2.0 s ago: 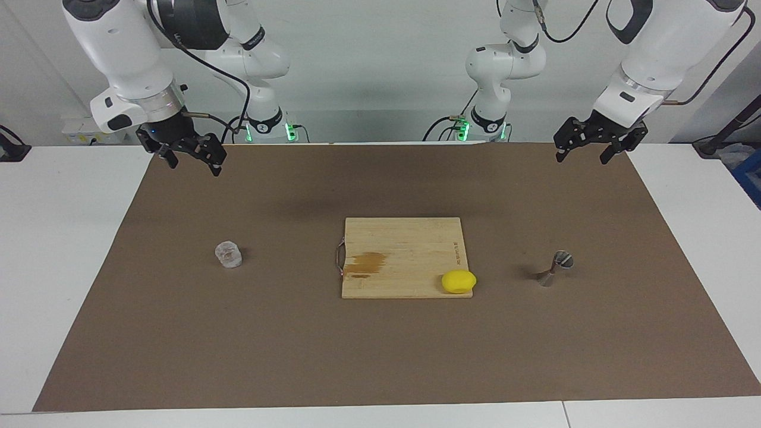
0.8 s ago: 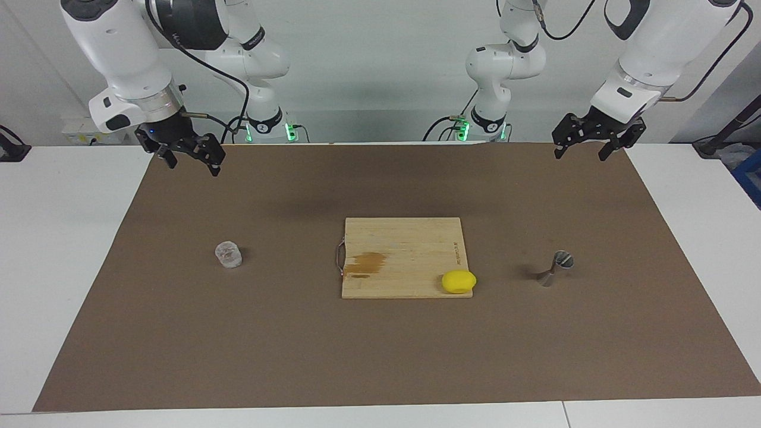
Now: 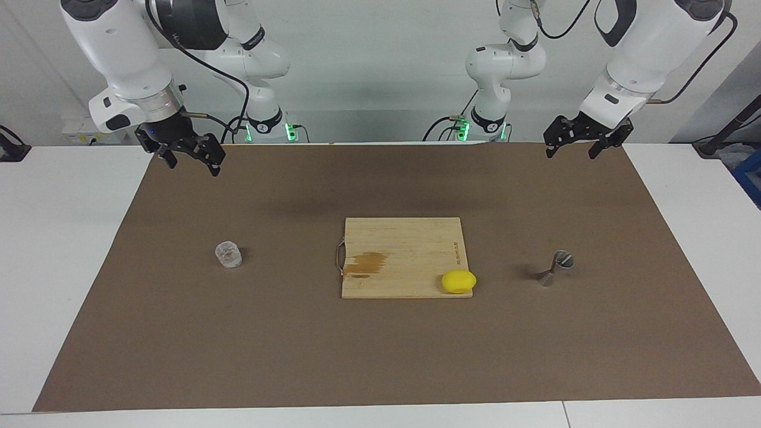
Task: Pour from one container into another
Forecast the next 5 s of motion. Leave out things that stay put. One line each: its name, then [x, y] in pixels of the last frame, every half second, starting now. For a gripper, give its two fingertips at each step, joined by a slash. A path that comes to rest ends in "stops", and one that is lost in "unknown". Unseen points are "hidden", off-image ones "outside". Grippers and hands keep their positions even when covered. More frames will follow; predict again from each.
metal jigger: [556, 267] [556, 267] [556, 267] [556, 267] [556, 267] [556, 267] [556, 267] [556, 267] [556, 267] [553, 267] [538, 263]
robot's left gripper: [551, 154]/[591, 155] [550, 179]/[582, 174] [577, 226]/[578, 203] [595, 249]/[573, 221] [593, 261]/[566, 234] [586, 264]/[559, 237] [582, 268]/[554, 242] [574, 270]/[548, 245] [574, 271]/[548, 245] [565, 268]/[550, 254] [553, 265]/[539, 250]
robot's right gripper: [175, 165]/[215, 172] [175, 165]/[215, 172] [175, 163]/[216, 170] [177, 162]/[213, 174] [188, 172]/[205, 196] [196, 204]/[199, 234] [202, 228]/[199, 258] [208, 243]/[205, 271] [221, 249]/[218, 277] [224, 246]/[222, 274] [228, 242]/[227, 270]

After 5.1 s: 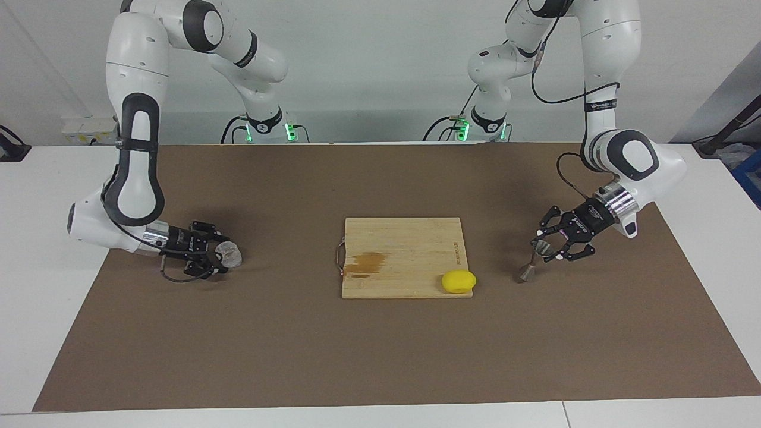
small clear glass: [228, 254] [228, 254] [228, 254] [228, 254] [228, 254] [232, 252] [257, 249] [288, 248] [315, 243] [334, 238] [345, 233]
metal jigger: [534, 262] [486, 242] [415, 236] [383, 238] [370, 240] stops
robot's left gripper: [546, 262]/[534, 246] [498, 242]/[489, 225] [420, 235]/[411, 218] [386, 239]/[375, 224] [373, 242]/[362, 227] [368, 244]/[358, 229] [370, 246]/[358, 227] [371, 245]/[354, 217] [376, 233]/[362, 203] [408, 234]/[401, 204] [425, 228]/[436, 211]
robot's right gripper: [228, 242]/[227, 270] [231, 243]/[230, 270] [236, 243]/[234, 271] [237, 245]/[236, 270] [238, 248]/[237, 268] [239, 250]/[239, 265] [267, 249]/[266, 265] [293, 249]/[291, 267] [319, 244]/[318, 262] [335, 239]/[336, 256] [343, 235]/[347, 251]

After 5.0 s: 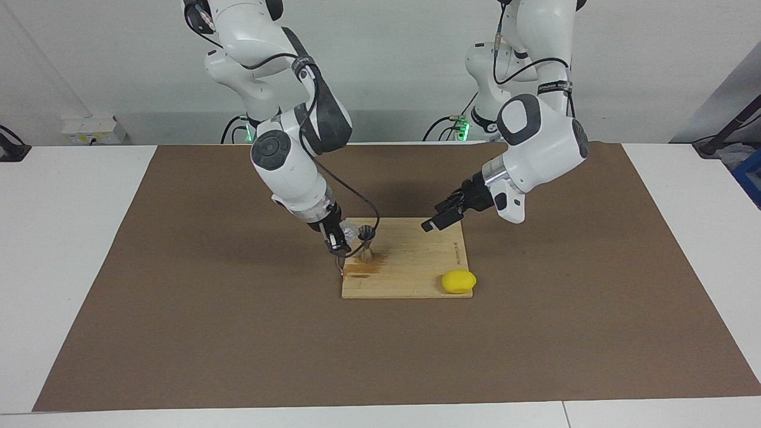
small clear glass: [346, 233] [344, 235] [342, 237] [343, 237] [344, 237] [344, 237] [344, 237] [344, 235] [344, 235] [336, 235] [305, 243]
robot's left gripper: [427, 228]/[439, 212] [466, 235]/[489, 224] [531, 225]/[563, 222] [553, 189]/[589, 187] [548, 169]/[586, 168] [547, 164]/[586, 164] [556, 151]/[595, 150] stops
robot's right gripper: [344, 235]/[347, 251] [344, 234]/[349, 250] [342, 235]/[349, 250] [342, 234]/[350, 249] [340, 235]/[348, 249] [342, 234]/[350, 248] [342, 234]/[350, 248] [343, 232]/[351, 247] [345, 231]/[352, 246] [339, 235]/[343, 250] [309, 244]/[311, 261]

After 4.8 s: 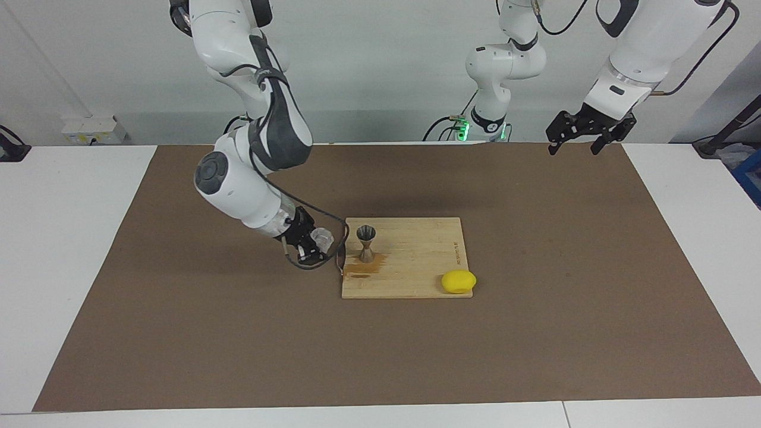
small clear glass: [321, 240] [272, 248] [240, 249] [237, 250] [224, 248] [212, 246] stops
robot's right gripper: [321, 241]/[325, 258] [280, 247]/[281, 263] [246, 246]/[247, 261] [245, 247]/[246, 261] [233, 246]/[232, 260] [217, 241]/[214, 262] [195, 226]/[194, 251] [213, 213]/[227, 235] [257, 202]/[285, 217] [221, 185]/[256, 194] [173, 157]/[211, 168]

